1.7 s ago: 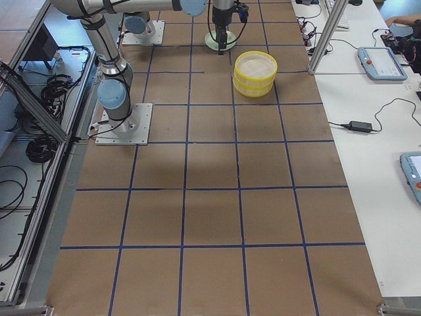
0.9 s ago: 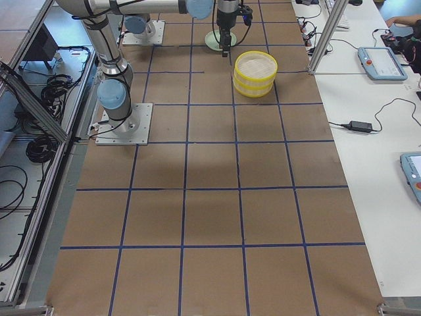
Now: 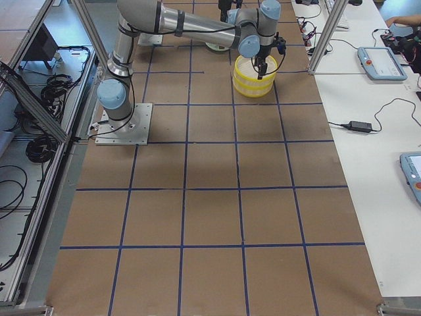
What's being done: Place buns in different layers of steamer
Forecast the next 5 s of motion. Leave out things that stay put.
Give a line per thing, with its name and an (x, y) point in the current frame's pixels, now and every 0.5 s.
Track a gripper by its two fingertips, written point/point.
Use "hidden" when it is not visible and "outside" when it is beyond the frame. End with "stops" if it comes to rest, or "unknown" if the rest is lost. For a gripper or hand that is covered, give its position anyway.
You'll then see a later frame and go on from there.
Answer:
yellow steamer top layer: (255, 70) (255, 70) (254, 71) (253, 71) (257, 70) (259, 96) (261, 115) (261, 117) (262, 116) (263, 111) (264, 105)
white bun: hidden hidden hidden hidden hidden hidden (240, 51) (241, 62) (240, 59) hidden hidden
left gripper: (224, 22)/(224, 18) (226, 31)/(226, 27) (226, 33)/(226, 29) (227, 33)/(227, 29) (234, 25)/(234, 22) (237, 38)/(237, 35) (241, 50)/(240, 47) (242, 60)/(242, 57) (245, 61)/(244, 56) (246, 56)/(244, 51) (245, 49)/(244, 45)
right gripper: (260, 79)/(261, 74) (259, 85)/(259, 81) (257, 85)/(258, 82) (256, 85)/(257, 82) (261, 86)/(261, 84) (265, 111)/(265, 108) (268, 129)/(268, 127) (268, 132)/(268, 129) (268, 131)/(269, 129) (269, 127)/(270, 124) (270, 120)/(270, 118)

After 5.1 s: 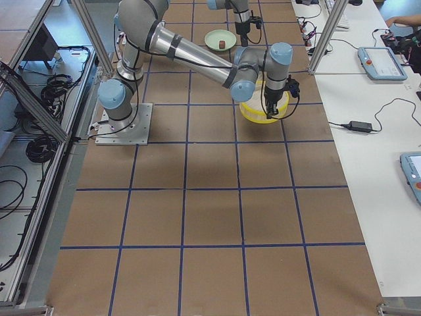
yellow steamer top layer: (264, 103) (259, 75) (253, 66) (252, 66) (253, 68) stops
brown bun: (222, 44) hidden hidden hidden hidden hidden hidden hidden hidden hidden (249, 53)
left gripper: (245, 47)/(244, 43) (236, 39)/(235, 35) (230, 35)/(230, 31) (228, 38)/(228, 34) (227, 41)/(227, 37) (230, 34)/(230, 30) (234, 26)/(234, 24) (239, 26)/(239, 24) (248, 35)/(248, 32) (251, 43)/(251, 40) (252, 51)/(251, 47)
right gripper: (270, 118)/(270, 116) (260, 90)/(261, 87) (251, 80)/(252, 78) (250, 80)/(251, 77) (251, 81)/(252, 79) (251, 82)/(252, 79) (251, 84)/(251, 80) (251, 80)/(251, 76) (251, 71)/(251, 66) (244, 63)/(245, 59) (235, 57)/(235, 52)

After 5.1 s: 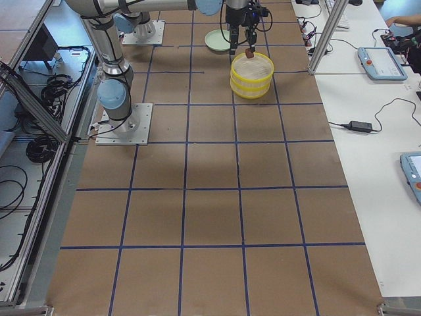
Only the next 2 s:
brown bun: (249, 53) (255, 60) (260, 66) (264, 72) (264, 72)
left gripper: (252, 53)/(251, 49) (253, 42)/(252, 39) (255, 31)/(254, 28) (256, 22)/(255, 18) (256, 22)/(255, 18)

